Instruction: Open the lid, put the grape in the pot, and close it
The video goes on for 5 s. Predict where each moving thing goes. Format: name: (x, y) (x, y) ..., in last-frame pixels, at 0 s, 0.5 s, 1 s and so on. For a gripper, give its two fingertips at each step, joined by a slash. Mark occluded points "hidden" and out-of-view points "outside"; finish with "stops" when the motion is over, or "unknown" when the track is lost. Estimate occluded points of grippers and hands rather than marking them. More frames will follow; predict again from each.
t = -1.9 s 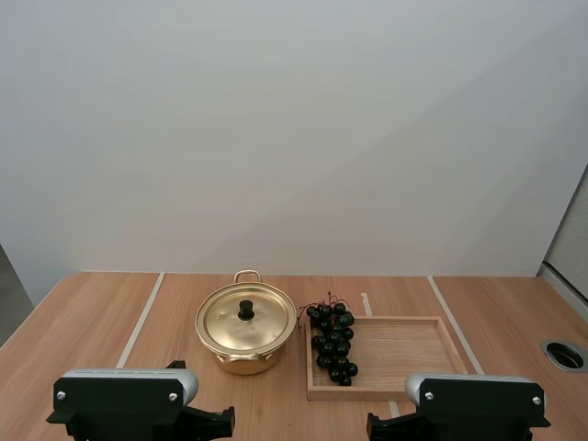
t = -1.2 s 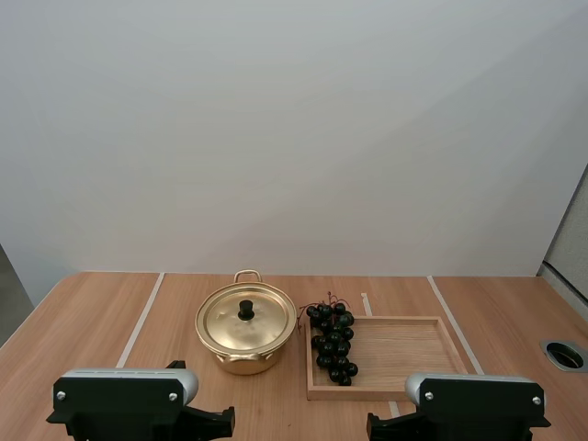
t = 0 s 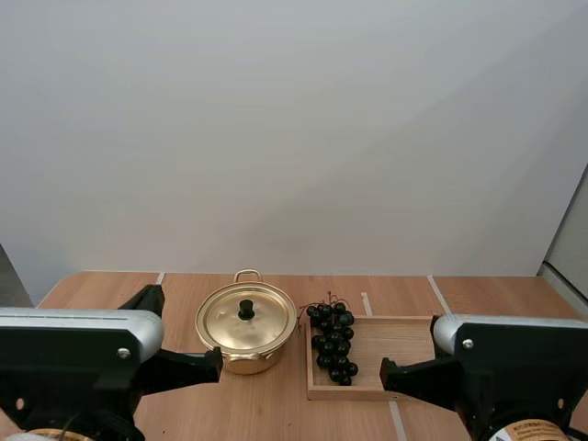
gold pot lid: (245, 318) (245, 318) (245, 318) (245, 318) (245, 318) (245, 318) (245, 318) (227, 223) (209, 129) (196, 56) (200, 66)
robot's left gripper: (154, 297)/(154, 297) (136, 274)/(136, 274) (133, 272)/(194, 274) (180, 251)/(232, 270) (227, 280)/(262, 298) (239, 295)/(270, 312) (240, 303)/(260, 314) (246, 280)/(258, 286) (227, 119)/(243, 130) (190, 31)/(213, 47) (193, 41)/(215, 56)
robot's right gripper: (442, 324)/(442, 324) (449, 312)/(449, 312) (413, 324)/(449, 325) (400, 305)/(459, 302) (392, 315)/(449, 313) (389, 314)/(445, 313) (388, 314)/(445, 313) (380, 317)/(435, 309) (339, 301)/(386, 297) (315, 319)/(355, 316) (320, 345)/(358, 342)

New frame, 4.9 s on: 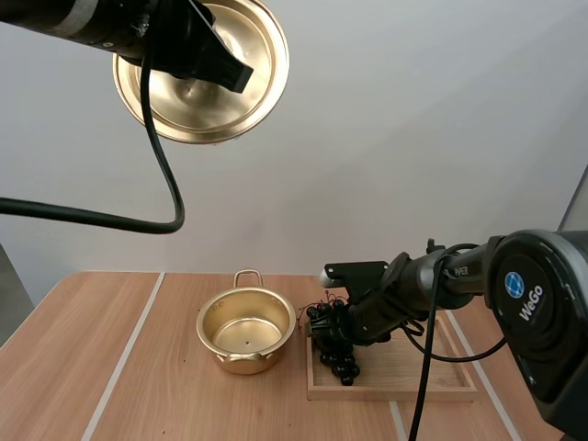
gold pot lid: (201, 65) (197, 67) (192, 48) (171, 0) (165, 0) (161, 0) (160, 1) (159, 14) (161, 44) (197, 173) (229, 282)
bunch of dark grapes: (333, 341) (330, 334) (333, 299) (286, 277) (262, 296) (246, 316) (245, 329) stops
robot's left gripper: (194, 40)/(217, 56) (193, 41)/(215, 57) (191, 31)/(214, 46) outside outside outside outside outside (159, 9)/(185, 28) (218, 187)/(232, 199) (237, 273)/(246, 285)
robot's right gripper: (321, 344)/(358, 342) (325, 341)/(343, 340) (330, 300)/(340, 299) (277, 266)/(286, 263) (236, 298)/(244, 294) (235, 313)/(242, 309) (221, 317)/(255, 299) (226, 279)/(256, 264) (302, 295)/(302, 295) (377, 326)/(377, 326) (397, 338)/(397, 338)

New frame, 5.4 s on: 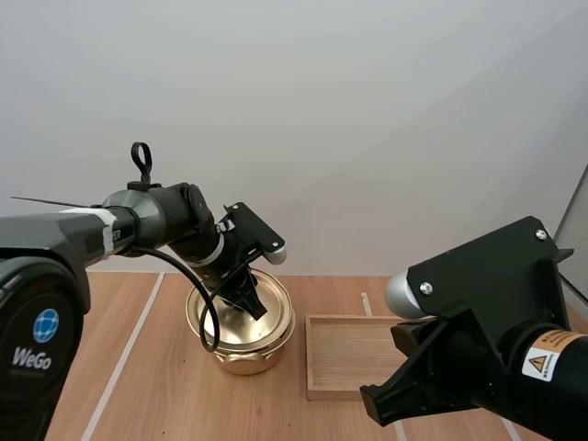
robot's left gripper: (244, 295)/(252, 306) (250, 307)/(258, 317) (246, 305)/(266, 329) (242, 252)/(270, 284) (219, 202)/(253, 235) (212, 248)/(212, 248) (193, 268)/(193, 268) (146, 273)/(146, 273) (135, 274)/(135, 274) (165, 320)/(165, 320) (176, 356)/(176, 356)
robot's right gripper: (397, 339)/(397, 338) (397, 339)/(397, 338) (397, 339)/(397, 338) (396, 339)/(396, 338) (391, 339)/(391, 338) (370, 338)/(370, 338) (427, 298)/(427, 298) (485, 263)/(485, 263) (457, 286)/(457, 286) (429, 357)/(429, 357) (418, 383)/(418, 383)

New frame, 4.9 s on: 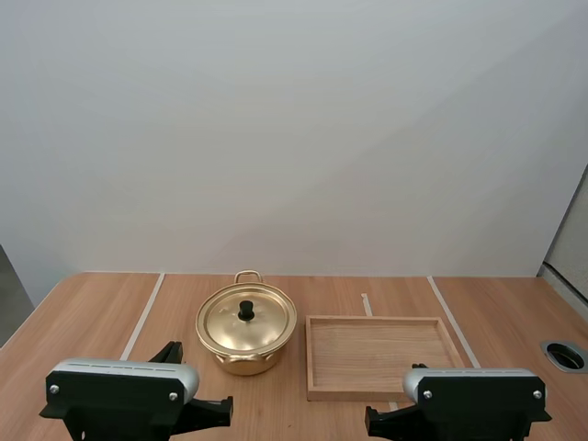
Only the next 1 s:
robot's left gripper: (175, 354)/(175, 354) (179, 373)/(179, 373) (179, 373)/(179, 373)

